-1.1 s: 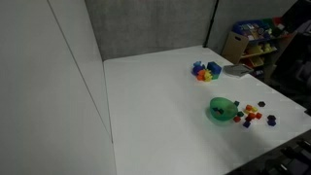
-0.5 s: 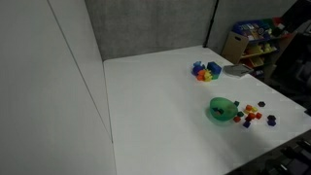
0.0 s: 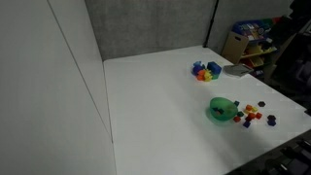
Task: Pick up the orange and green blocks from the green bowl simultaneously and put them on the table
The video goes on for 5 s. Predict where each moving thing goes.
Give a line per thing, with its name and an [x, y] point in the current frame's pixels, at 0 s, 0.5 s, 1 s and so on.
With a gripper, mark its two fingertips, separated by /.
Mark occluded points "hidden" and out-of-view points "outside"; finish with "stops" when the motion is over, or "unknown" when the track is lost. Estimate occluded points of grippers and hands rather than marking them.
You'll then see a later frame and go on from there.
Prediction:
green block: [221, 111] [221, 111] [221, 111] [221, 111] [221, 111] [221, 111] [221, 109] [219, 109] [221, 103] [238, 98] [253, 96]
orange block: [218, 113] [218, 113] [218, 113] [218, 113] [218, 113] [218, 113] [217, 110] [216, 110] [218, 105] [234, 100] [250, 97]
gripper: [279, 45]/[265, 49] [262, 64]/[249, 68] [246, 82]/[234, 87] [237, 95]/[227, 101] [231, 101]/[222, 107] [227, 106]/[218, 112] [223, 110]/[216, 115] [222, 109]/[217, 113] [224, 102]/[219, 106] [240, 95]/[234, 98] [258, 95]/[251, 98]

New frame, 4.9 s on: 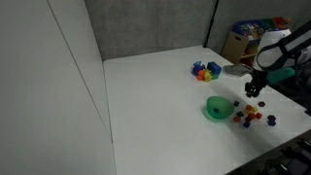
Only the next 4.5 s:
green block: [252, 94] [261, 104] [266, 112] [263, 114] stops
orange block: [248, 96] [257, 105] [262, 113] [259, 116] stops
orange block: [259, 116] [259, 116] [258, 115] [254, 113] stops
gripper: [257, 94]/[249, 97] [267, 103]/[259, 106] [272, 113]/[264, 115] [268, 114]/[261, 116] [265, 113]/[257, 116] [268, 105]/[256, 110] [276, 93]/[264, 98] [288, 76]/[272, 82] [305, 52]/[288, 57] outside/[305, 44]

